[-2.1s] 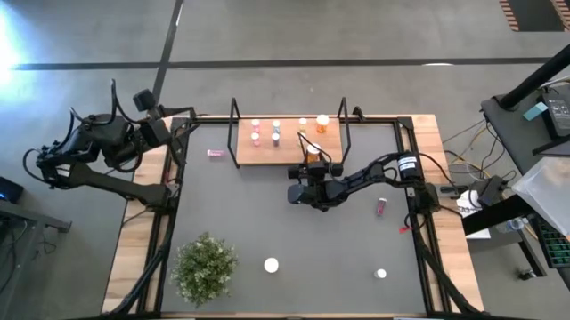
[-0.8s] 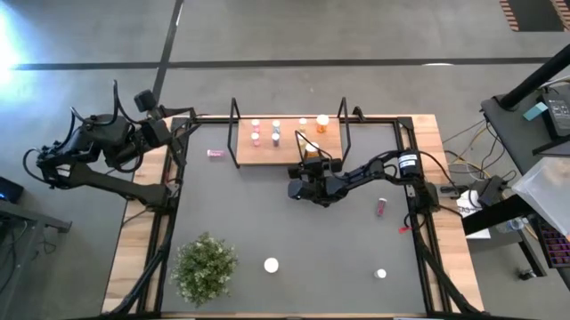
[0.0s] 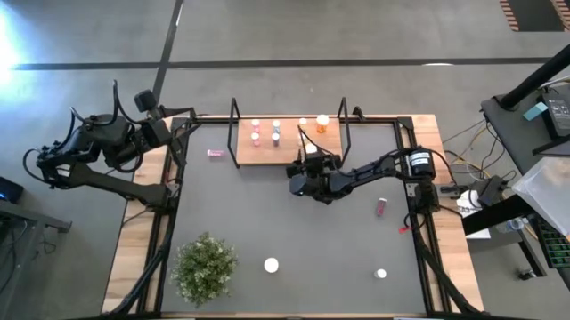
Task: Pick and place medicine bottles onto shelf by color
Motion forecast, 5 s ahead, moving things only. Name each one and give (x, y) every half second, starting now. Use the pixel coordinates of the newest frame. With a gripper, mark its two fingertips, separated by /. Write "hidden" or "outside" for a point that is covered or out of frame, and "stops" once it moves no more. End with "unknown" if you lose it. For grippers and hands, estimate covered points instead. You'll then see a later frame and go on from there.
robot's left gripper: (193, 107)/(200, 120) (188, 106)/(195, 119) (188, 106)/(195, 119) (184, 104)/(191, 118) (177, 102)/(185, 116) stops
robot's right gripper: (300, 149)/(316, 146) (302, 144)/(318, 141) (306, 160)/(321, 158) (301, 160)/(315, 155) (303, 149)/(318, 144) (303, 152)/(318, 144) (302, 152)/(319, 143) (301, 155)/(319, 146) (299, 155)/(317, 146) (301, 153)/(315, 147) (303, 152)/(313, 148)

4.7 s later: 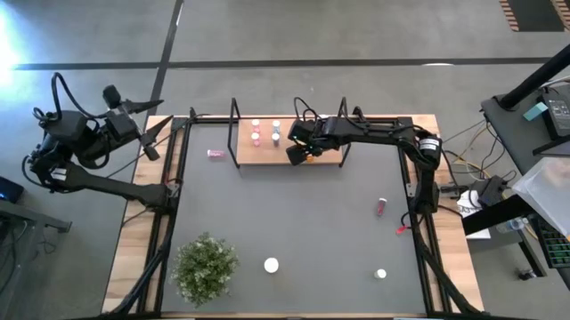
large orange bottle with white cap: (309, 153) (311, 150) (313, 148) (315, 146) hidden hidden hidden hidden (322, 138) (321, 138) hidden
robot's right gripper: (302, 153)/(314, 148) (303, 152)/(313, 148) (308, 146)/(318, 142) (314, 145)/(322, 138) (319, 140)/(325, 132) (317, 141)/(322, 133) (315, 141)/(320, 132) (314, 142)/(321, 130) (314, 130)/(323, 117) (319, 131)/(331, 122) (317, 169)/(330, 159)

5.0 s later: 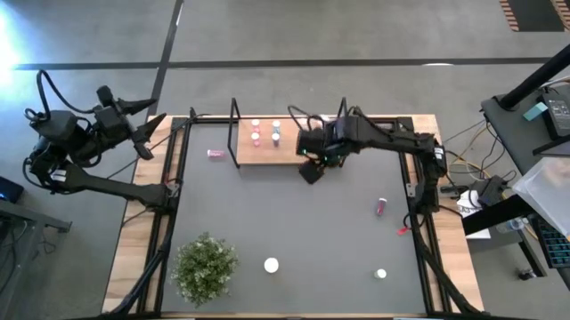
dark red bottle with white cap: (381, 207) (381, 207) (381, 207) hidden hidden hidden hidden hidden (326, 180) (305, 174) (289, 168)
robot's left gripper: (170, 102)/(178, 115) (167, 98)/(176, 111) (164, 94)/(173, 106) (164, 94)/(173, 106) (164, 93)/(173, 106) (164, 93)/(173, 106) (164, 94)/(173, 106) (170, 95)/(179, 108) (201, 109)/(208, 122) (246, 147)/(247, 160) (268, 160)/(268, 173)
robot's right gripper: (317, 169)/(330, 159) (329, 202)/(345, 194) (368, 209)/(386, 208) (371, 211)/(386, 214) (373, 213)/(385, 216) (374, 212)/(383, 215) (376, 212)/(380, 213) (362, 212)/(367, 213) (335, 196)/(339, 195) (306, 184)/(308, 180) (286, 174)/(288, 168)

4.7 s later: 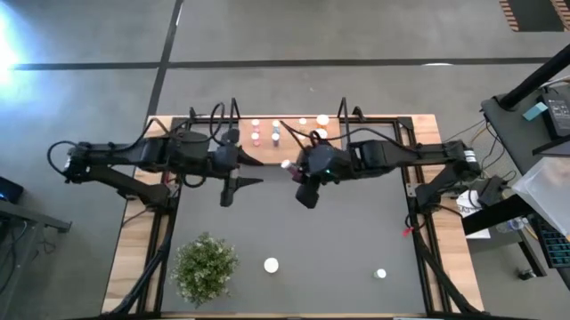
dark red bottle with white cap: (291, 169) (287, 167) (283, 165) (283, 165) (283, 165) (283, 165) (282, 165) (282, 164) (284, 161) (287, 156) (281, 155)
robot's left gripper: (262, 163)/(262, 176) (269, 157)/(269, 171) (268, 146)/(270, 160) (268, 143)/(270, 154) (273, 150)/(275, 163) (276, 150)/(279, 166) (278, 151)/(281, 167) (278, 155)/(280, 163) (279, 155)/(280, 162) (287, 147)/(289, 153) (279, 150)/(282, 155)
robot's right gripper: (294, 177)/(296, 172) (286, 172)/(288, 167) (288, 171)/(290, 165) (290, 171)/(291, 165) (291, 171)/(292, 165) (287, 170)/(288, 163) (286, 169)/(286, 163) (286, 169)/(286, 163) (291, 172)/(293, 161) (313, 172)/(318, 155) (320, 163)/(327, 148)

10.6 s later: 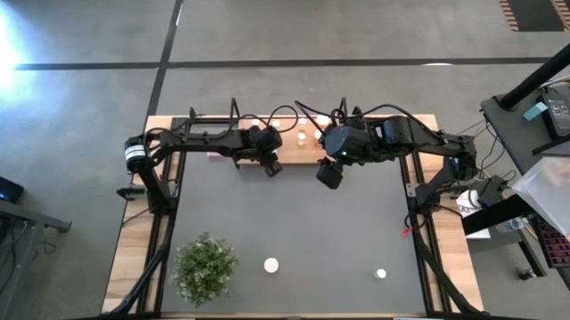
robot's left gripper: (272, 148)/(275, 154) (272, 149)/(275, 154) (273, 148)/(276, 154) (274, 149)/(277, 154) (271, 149)/(275, 156) (279, 147)/(283, 155) (280, 137)/(284, 145) (266, 122)/(271, 130) (258, 119)/(262, 128) (263, 132)/(265, 140) (264, 130)/(266, 139)
robot's right gripper: (320, 160)/(328, 147) (320, 160)/(327, 146) (320, 160)/(327, 147) (320, 160)/(327, 147) (320, 160)/(327, 147) (321, 160)/(330, 148) (333, 188)/(343, 177) (352, 236)/(364, 227) (355, 271)/(369, 267) (366, 278)/(382, 275) (372, 274)/(388, 270)

